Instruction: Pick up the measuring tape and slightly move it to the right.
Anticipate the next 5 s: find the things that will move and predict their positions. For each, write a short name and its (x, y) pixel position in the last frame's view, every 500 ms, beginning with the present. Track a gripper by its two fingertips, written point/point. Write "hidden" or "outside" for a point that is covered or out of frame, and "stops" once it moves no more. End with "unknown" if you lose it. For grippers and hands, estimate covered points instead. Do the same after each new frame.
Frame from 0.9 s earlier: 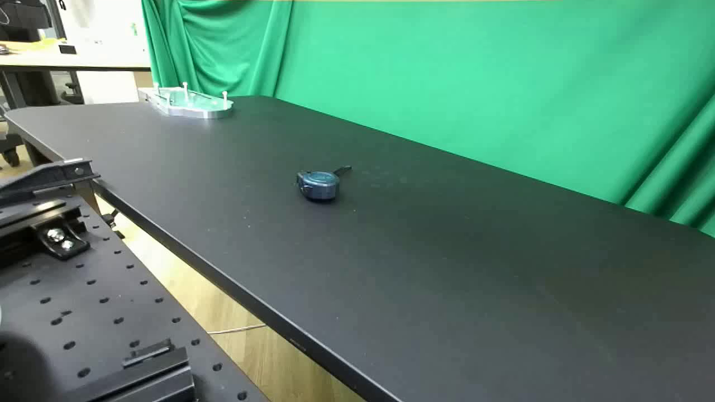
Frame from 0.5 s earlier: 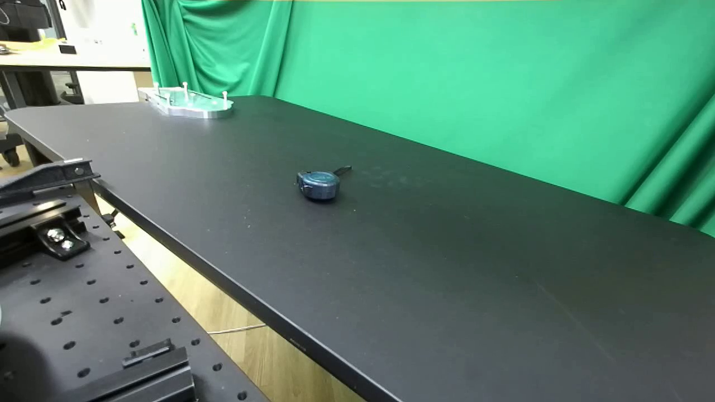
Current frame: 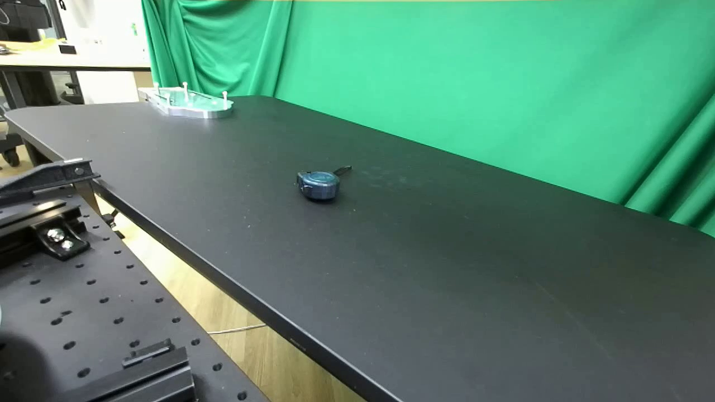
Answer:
dark blue measuring tape: (318, 185) (318, 185) (318, 185) (318, 185) (318, 185) (318, 185) (318, 185) (318, 185) (316, 184) (313, 182) (327, 169)
black Robotiq gripper: outside outside (328, 68)/(400, 67) (315, 86)/(382, 85) (295, 116)/(357, 115) (292, 152)/(351, 148) (295, 177)/(354, 168) (294, 186)/(350, 177) (293, 190)/(342, 183) (293, 193)/(334, 189) (307, 176)/(347, 179)

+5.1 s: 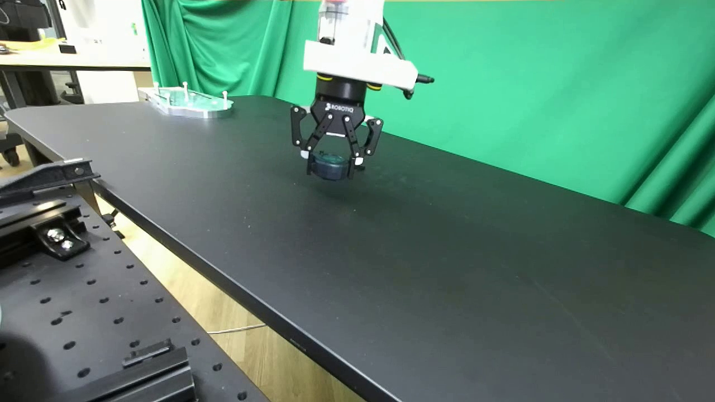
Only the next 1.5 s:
dark blue measuring tape: (330, 166) (379, 165) (392, 184) (395, 198)
black Robotiq gripper: (309, 173)/(350, 178) (357, 171)/(399, 179) (371, 188)/(412, 198) (373, 196)/(423, 207)

